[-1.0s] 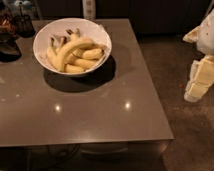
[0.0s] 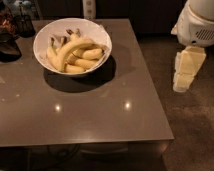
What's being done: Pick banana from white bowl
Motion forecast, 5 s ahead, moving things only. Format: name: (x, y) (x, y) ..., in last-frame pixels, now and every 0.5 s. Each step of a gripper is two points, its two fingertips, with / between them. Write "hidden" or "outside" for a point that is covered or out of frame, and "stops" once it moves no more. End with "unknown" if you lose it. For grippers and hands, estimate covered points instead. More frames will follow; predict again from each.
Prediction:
robot gripper: (180, 90)/(172, 33) (168, 82)/(157, 29) (159, 78)/(148, 26) (138, 69)/(128, 20) (113, 57)/(104, 13) (105, 56)/(96, 14) (97, 56)/(89, 17) (90, 58)/(81, 20) (85, 57)/(74, 22) (83, 58)/(72, 24) (81, 58)/(69, 26)

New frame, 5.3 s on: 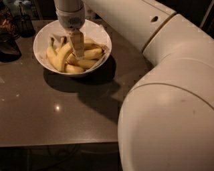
curved yellow banana: (74, 47) (74, 47) (74, 47) (74, 47) (74, 48) (74, 48) (75, 45) (75, 41) (75, 40) (74, 40) (72, 44)
robot gripper: (80, 59)/(67, 27) (80, 61)/(66, 30) (79, 62)/(65, 34) (77, 60)/(68, 41) (76, 55)/(71, 46) (76, 54)/(72, 45) (78, 51)/(75, 41) (79, 48)/(77, 37) (79, 46)/(77, 35) (77, 47)/(76, 36) (75, 50)/(75, 39)

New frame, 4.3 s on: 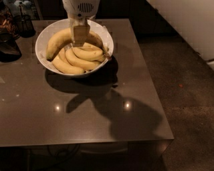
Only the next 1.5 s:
curved yellow banana: (75, 39) (72, 43) (70, 46) (69, 48)
robot gripper: (78, 45)/(77, 35) (76, 49)/(76, 38) (74, 53)/(74, 41) (73, 55)/(73, 43)

